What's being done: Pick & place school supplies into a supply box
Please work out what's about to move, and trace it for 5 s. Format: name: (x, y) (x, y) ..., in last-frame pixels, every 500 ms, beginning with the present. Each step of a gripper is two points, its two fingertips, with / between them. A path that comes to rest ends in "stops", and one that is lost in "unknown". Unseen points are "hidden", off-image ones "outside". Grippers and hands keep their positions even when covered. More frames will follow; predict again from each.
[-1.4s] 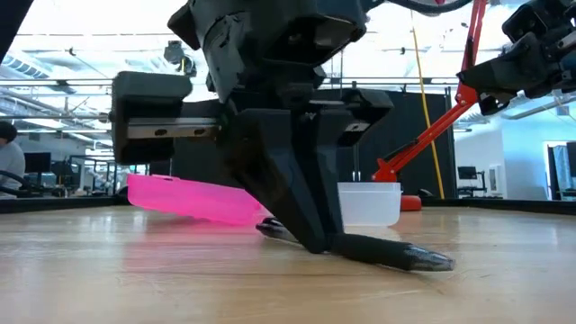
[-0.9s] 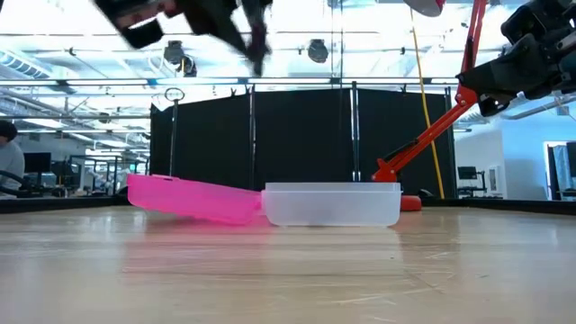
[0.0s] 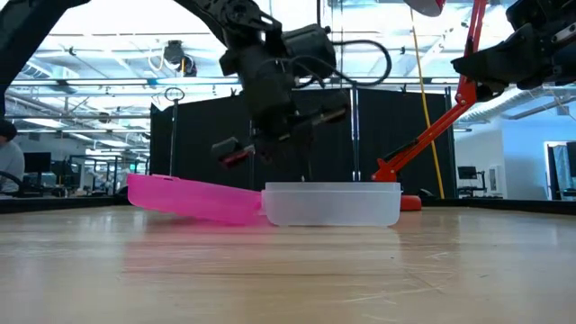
black pen: (296, 163) (304, 207) (310, 219) stops
robot's left gripper: (314, 183)/(310, 185) (319, 181)/(305, 187) (277, 36)/(276, 37) outside (132, 11)/(132, 11) (118, 34)/(118, 34) (125, 36)/(121, 34) stops
robot's right gripper: (453, 62)/(453, 62) (453, 62)/(453, 62) (459, 59)/(459, 59) (472, 40)/(472, 40) (478, 11)/(478, 11) (467, 52)/(467, 52) (467, 50)/(467, 50) (467, 50)/(467, 50) (467, 50)/(467, 50) (457, 60)/(457, 60) (458, 59)/(458, 59)

